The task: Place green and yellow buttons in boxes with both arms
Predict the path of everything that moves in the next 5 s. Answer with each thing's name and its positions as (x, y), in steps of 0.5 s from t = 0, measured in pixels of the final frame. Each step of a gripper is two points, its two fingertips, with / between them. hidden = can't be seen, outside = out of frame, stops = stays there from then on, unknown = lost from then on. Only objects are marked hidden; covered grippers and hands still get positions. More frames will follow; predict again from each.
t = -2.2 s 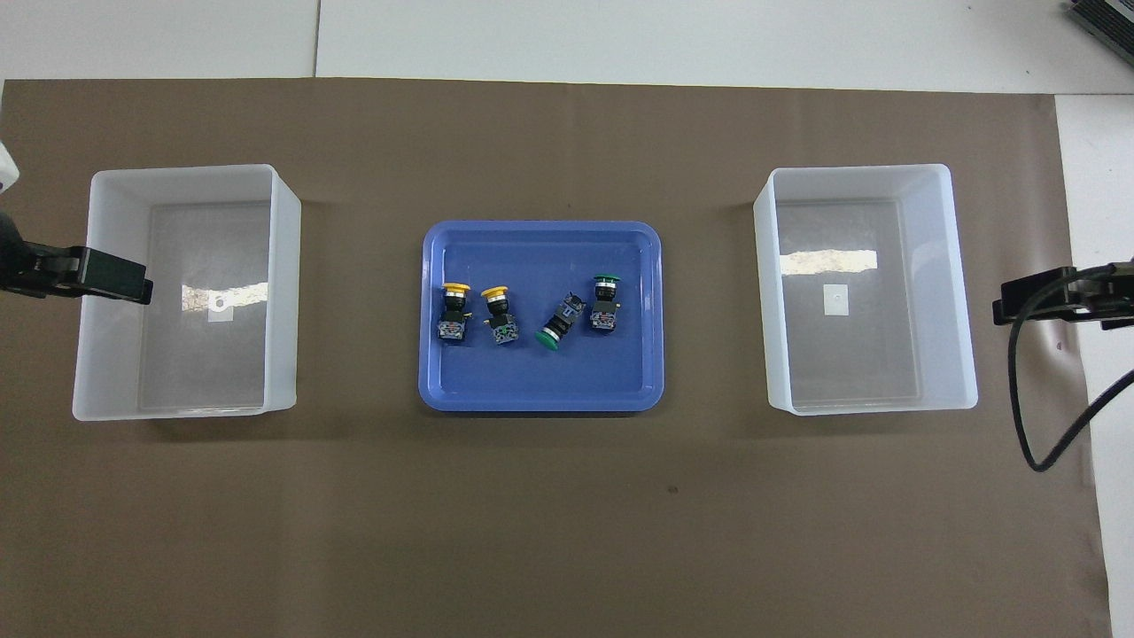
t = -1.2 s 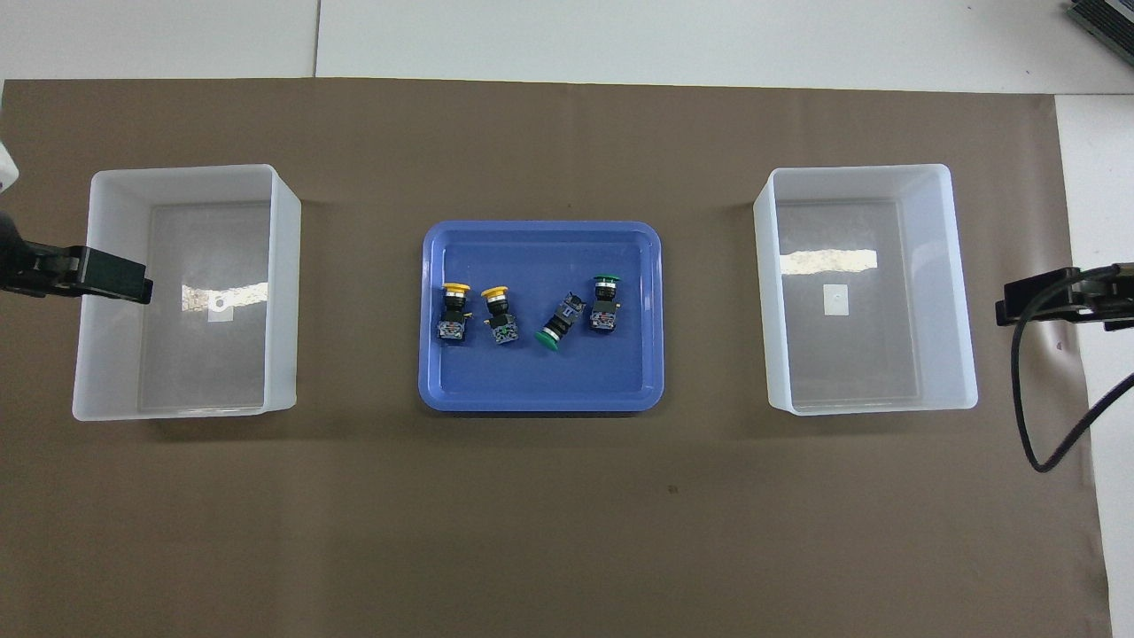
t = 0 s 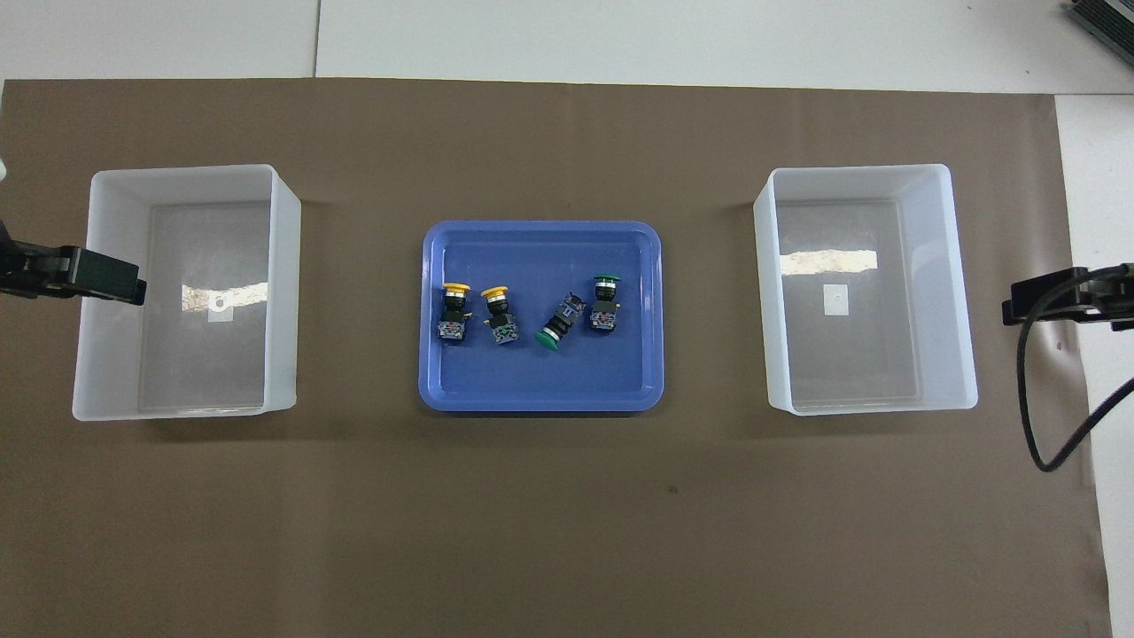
green push button: (604, 303) (604, 303) (604, 303) (604, 303) hidden (604, 303) hidden hidden hidden (824, 216) (853, 227)
robot's left gripper: (133, 291)/(32, 286) (133, 292)/(32, 286) (133, 293)/(32, 287) (134, 294)/(33, 289) (134, 295)/(33, 289) (150, 294)/(50, 287) (162, 274)/(63, 265) (173, 262)/(76, 254) (275, 273)/(191, 259) (385, 276)/(311, 270) (435, 285)/(367, 283)
robot's right gripper: (1114, 317)/(1012, 312) (1083, 307)/(982, 300) (861, 279)/(779, 264) (675, 286)/(609, 264) (633, 283)/(570, 270) (630, 291)/(571, 272) (635, 310)/(578, 287) (620, 307)/(596, 297) (673, 269)/(645, 261) (836, 219)/(805, 218) (879, 228)/(851, 227)

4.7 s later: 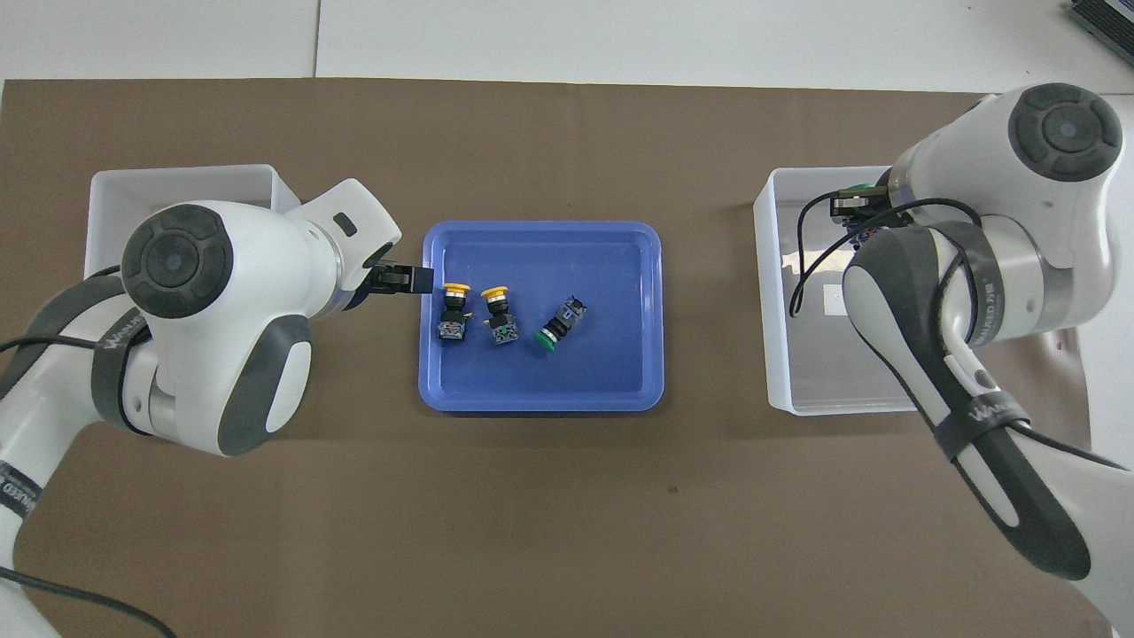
yellow push button: (454, 312) (454, 312) (454, 312) hidden hidden (431, 284) (303, 223) (211, 213) (206, 218) (221, 221) (232, 224)
green push button: (562, 323) (562, 323) (562, 323) (562, 323) (562, 323) (562, 323) (562, 323) (564, 324) (658, 289) (802, 279) (845, 295)
green push button: (863, 214) (845, 237) (842, 241) (842, 241) hidden (842, 241) (842, 241) (842, 241) hidden (842, 241) (842, 241)
robot's left gripper: (416, 276)/(344, 270) (453, 290)/(392, 290) (470, 307)/(429, 309) (477, 327)/(437, 328) (470, 331)/(444, 333) (446, 296)/(419, 300) (317, 235)/(288, 240) (206, 229)/(175, 231) (217, 240)/(188, 241) (236, 239)/(209, 240) (249, 235)/(189, 236)
robot's right gripper: (880, 217)/(849, 217) (860, 237)/(834, 236) (870, 235)/(821, 234) (891, 223)/(819, 224) (771, 254)/(702, 235) (640, 307)/(586, 270) (603, 337)/(552, 302) (580, 330)/(560, 316) (645, 291)/(624, 279) (828, 263)/(804, 260) (860, 289)/(838, 293)

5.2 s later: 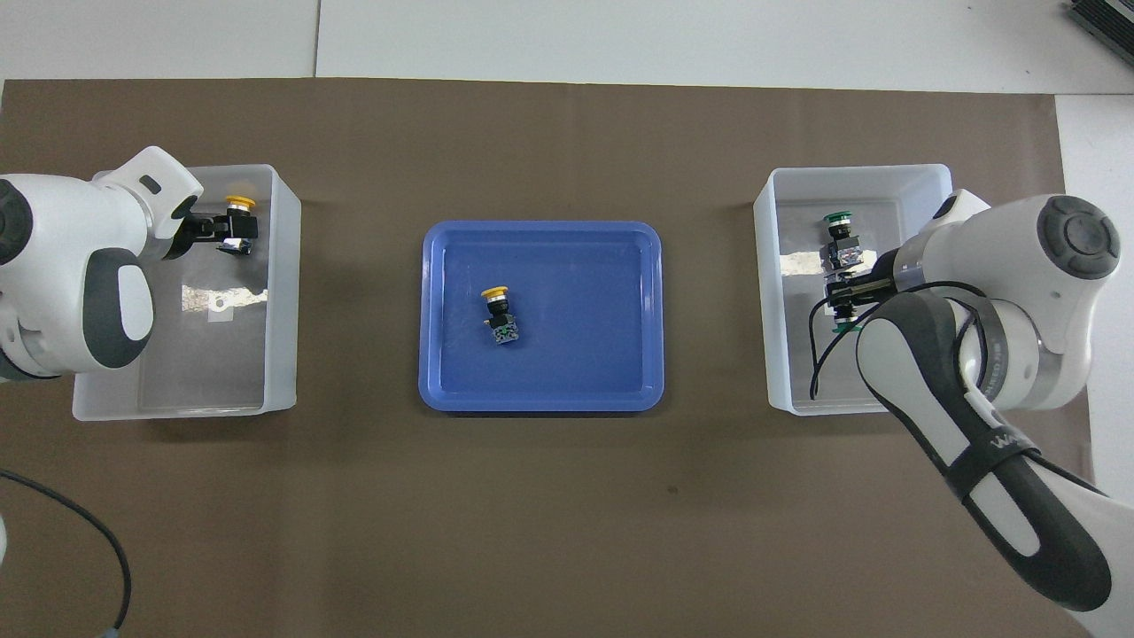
yellow push button: (500, 315) (500, 315) (500, 315) (500, 315) hidden (463, 283) (297, 218) (167, 199) (157, 206) (177, 209) (195, 232)
green push button: (845, 301) (821, 305) stops
robot's left gripper: (246, 225)/(180, 227) (271, 219)/(199, 220) (408, 254)/(340, 259) (517, 300)/(455, 309) (530, 316)/(487, 321) (489, 290)/(458, 296) (306, 219)/(271, 226) (180, 207)/(144, 211) (173, 214)/(139, 216) (192, 215)/(160, 217) (207, 208)/(141, 210)
robot's right gripper: (853, 293)/(832, 296) (861, 290)/(817, 297) (918, 250)/(849, 256) (1020, 266)/(931, 259) (1126, 296)/(1022, 281) outside/(1037, 285) (1130, 304)/(1028, 287) (1125, 308)/(1023, 292) stops

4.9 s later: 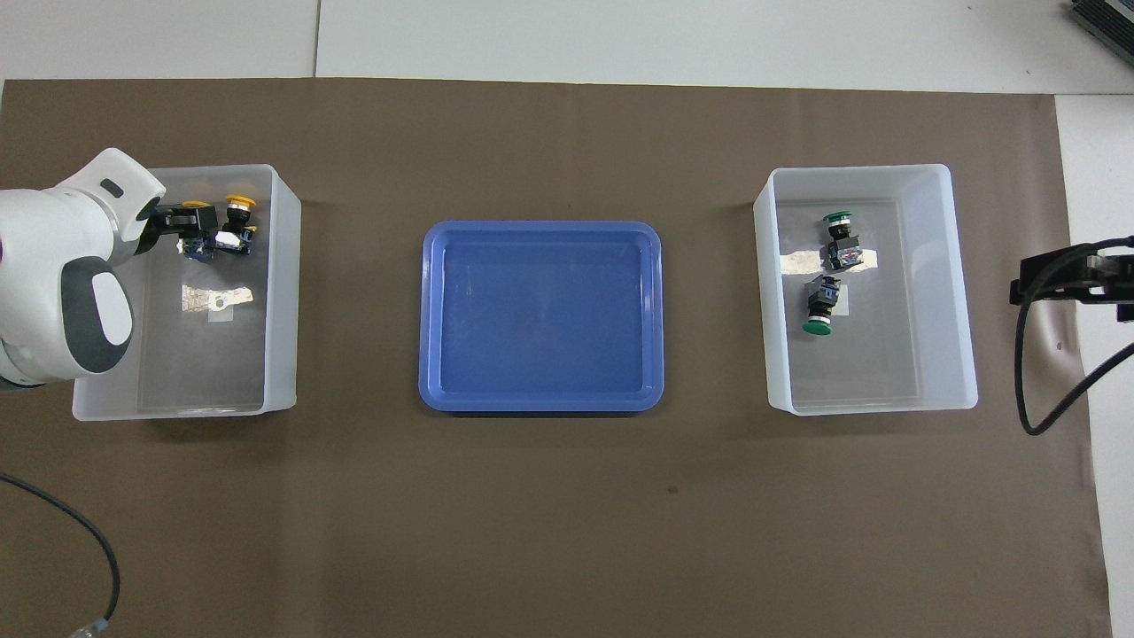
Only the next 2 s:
robot's left gripper: (203, 210)/(150, 212) (196, 206)/(126, 208) (240, 242)/(163, 239) (192, 265)/(100, 259) (117, 274)/(17, 267)

